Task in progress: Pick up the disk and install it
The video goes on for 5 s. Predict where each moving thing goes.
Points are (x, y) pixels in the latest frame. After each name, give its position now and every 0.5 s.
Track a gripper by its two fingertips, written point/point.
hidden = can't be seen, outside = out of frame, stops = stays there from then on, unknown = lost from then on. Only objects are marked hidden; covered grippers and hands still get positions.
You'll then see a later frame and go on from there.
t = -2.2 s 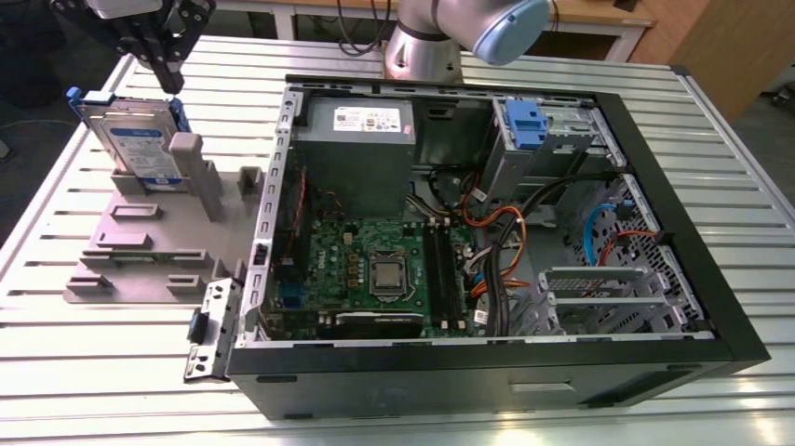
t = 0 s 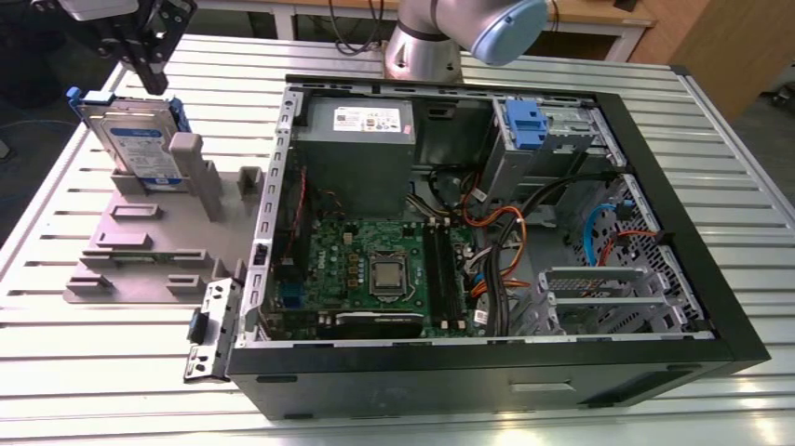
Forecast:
gripper: (161, 91)/(161, 91) (157, 91)/(157, 91) (154, 91)/(153, 91) (151, 92)/(150, 92) (149, 92)/(149, 92) (145, 91)/(145, 91) (139, 88)/(139, 88) (134, 86)/(133, 86) (127, 85)/(126, 85) (118, 84)/(117, 84) (109, 83)/(108, 83)

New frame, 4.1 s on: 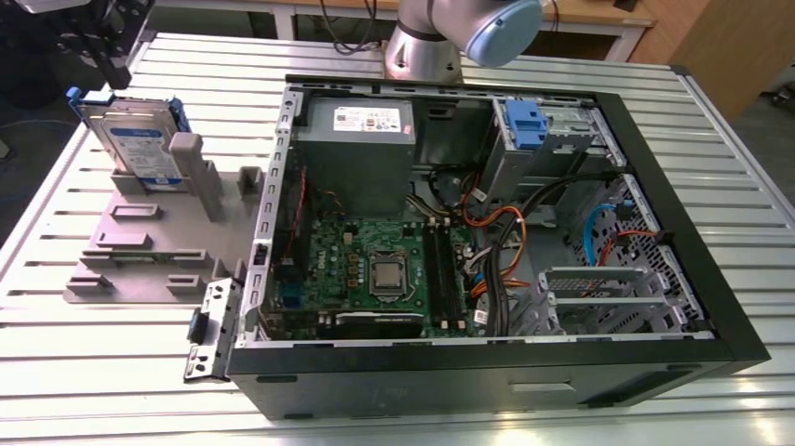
gripper: (125, 85)/(125, 85) (116, 84)/(116, 84) (106, 83)/(106, 83) (96, 82)/(96, 82) (87, 81)/(86, 81) stops

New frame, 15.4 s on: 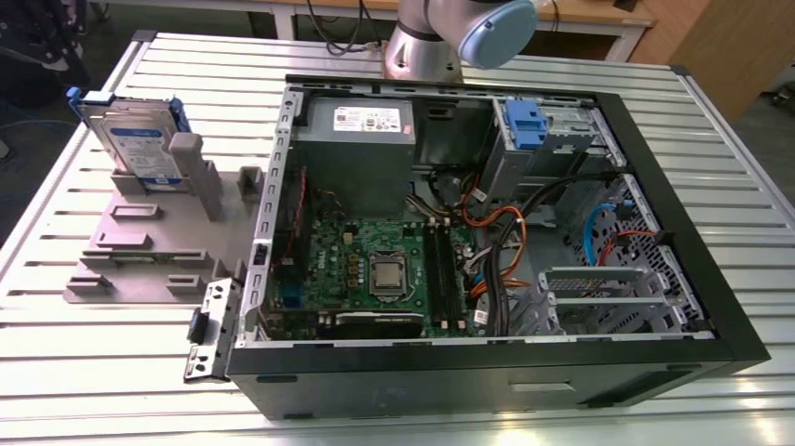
gripper: (82, 85)/(81, 85) (82, 85)/(82, 85) (82, 85)/(82, 86) (82, 85)/(82, 86) (83, 85)/(83, 85) (89, 79)/(82, 88) (96, 74)/(80, 92) (102, 72)/(79, 100) (105, 77)/(81, 108) (106, 83)/(82, 113) (108, 87)/(85, 117)

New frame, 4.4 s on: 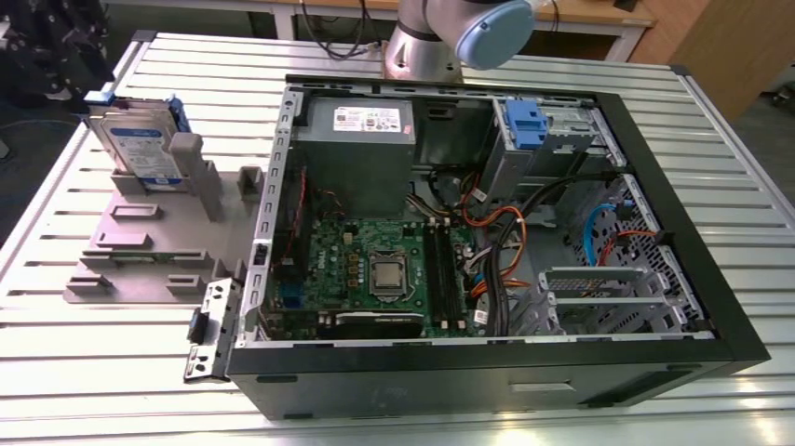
gripper: (105, 82)/(82, 112) (108, 86)/(85, 117) (110, 91)/(88, 121) (113, 95)/(90, 125) (113, 101)/(95, 127) (114, 105)/(97, 129) (115, 109)/(100, 130) stops

